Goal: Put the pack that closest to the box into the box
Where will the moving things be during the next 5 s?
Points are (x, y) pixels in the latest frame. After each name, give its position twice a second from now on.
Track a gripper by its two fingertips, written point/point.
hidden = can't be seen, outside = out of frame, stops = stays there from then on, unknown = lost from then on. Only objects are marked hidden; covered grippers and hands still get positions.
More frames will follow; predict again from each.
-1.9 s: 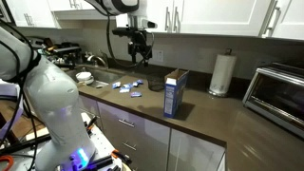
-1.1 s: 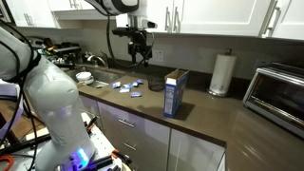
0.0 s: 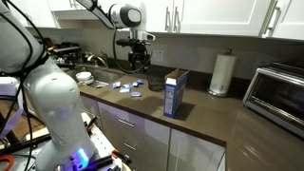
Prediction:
gripper: (145, 73)/(134, 71) (145, 78)/(136, 76) (149, 82)/(139, 79) (145, 92)/(135, 89) (147, 88)/(137, 86) (148, 87)/(138, 85) (143, 90)/(133, 88) (144, 92)/(134, 90) (142, 93)/(137, 92) (142, 94)/(136, 92) (140, 94)/(137, 93)

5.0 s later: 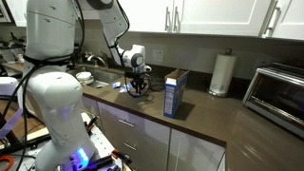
small blue and white snack pack: (136, 95) (134, 93) (134, 85) (140, 75) (149, 63) (161, 59) (168, 63) (173, 68) (177, 69) (180, 71) hidden
gripper: (140, 94)/(137, 93) (137, 94)/(137, 94) (135, 88)/(135, 88) (141, 73)/(141, 73) (152, 61)/(152, 61) (164, 55)/(164, 55) (172, 60)/(172, 60) (177, 66)/(177, 66) (182, 66)/(182, 66) (184, 68)/(184, 68) (181, 65)/(176, 65)

